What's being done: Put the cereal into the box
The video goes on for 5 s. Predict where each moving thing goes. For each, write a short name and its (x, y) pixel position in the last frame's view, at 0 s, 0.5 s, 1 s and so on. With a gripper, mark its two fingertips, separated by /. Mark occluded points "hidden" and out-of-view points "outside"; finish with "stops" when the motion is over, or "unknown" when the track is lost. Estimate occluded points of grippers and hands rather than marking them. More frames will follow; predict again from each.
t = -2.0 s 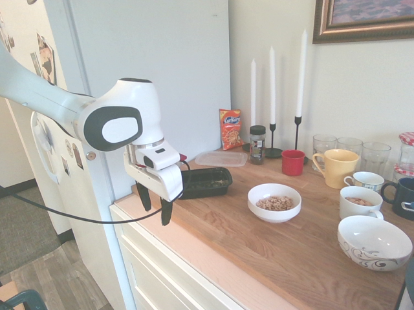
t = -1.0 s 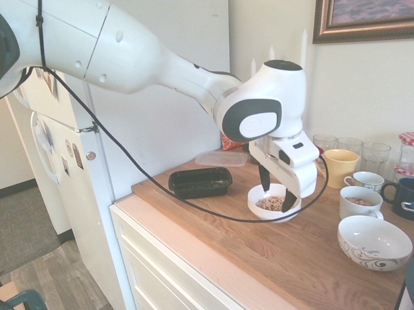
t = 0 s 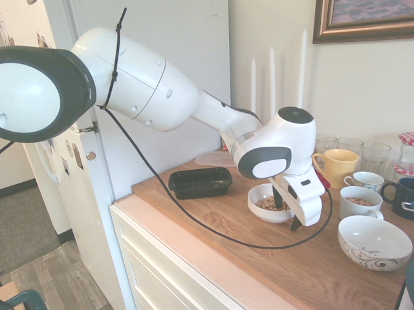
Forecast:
plain white bowl: (274, 203) (273, 202) (273, 201) (275, 199) (276, 196) (273, 180) (258, 163) (238, 160) (227, 161) stops
cereal: (275, 204) (274, 204) (274, 203) (276, 201) (277, 199) (274, 184) (259, 167) (239, 163) (229, 163) stops
single cereal piece: hidden hidden (237, 217) (199, 231) (190, 234) stops
gripper: (295, 230)/(280, 209) (293, 226)/(282, 210) (291, 221)/(288, 215) (293, 216)/(290, 213) (295, 208)/(294, 207) (299, 191)/(298, 189) (281, 165)/(279, 164) (256, 160)/(254, 159) (248, 158)/(246, 158) (246, 156)/(244, 156) (244, 148)/(243, 149)

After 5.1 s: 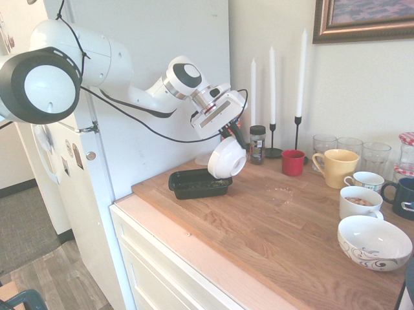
plain white bowl: (227, 158) (224, 154) (221, 152) (221, 152) (220, 155) (220, 156) (222, 156) (224, 154) (232, 139) (247, 135) (255, 151)
cereal: (228, 163) (222, 167) (216, 174) (212, 181) stops
gripper: (244, 146)/(242, 147) (238, 139)/(237, 141) (232, 134)/(231, 136) (232, 134)/(231, 135) (229, 137)/(229, 138) (227, 137)/(227, 139) (227, 135)/(227, 137) (227, 137)/(227, 139) (244, 122)/(243, 124) (269, 124)/(267, 125) (286, 148)/(284, 147)

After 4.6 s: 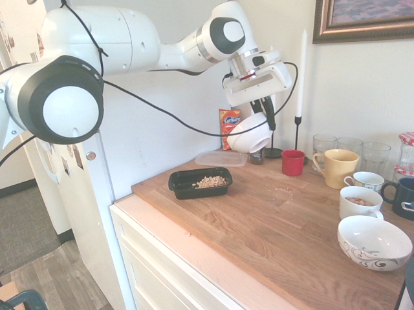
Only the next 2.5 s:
plain white bowl: (250, 134) (256, 155) (262, 176) (268, 198) stops
gripper: (275, 129)/(273, 129) (287, 155)/(285, 154) (288, 195)/(286, 194) (290, 209)/(288, 207) (289, 212)/(288, 211) (287, 217)/(283, 213)

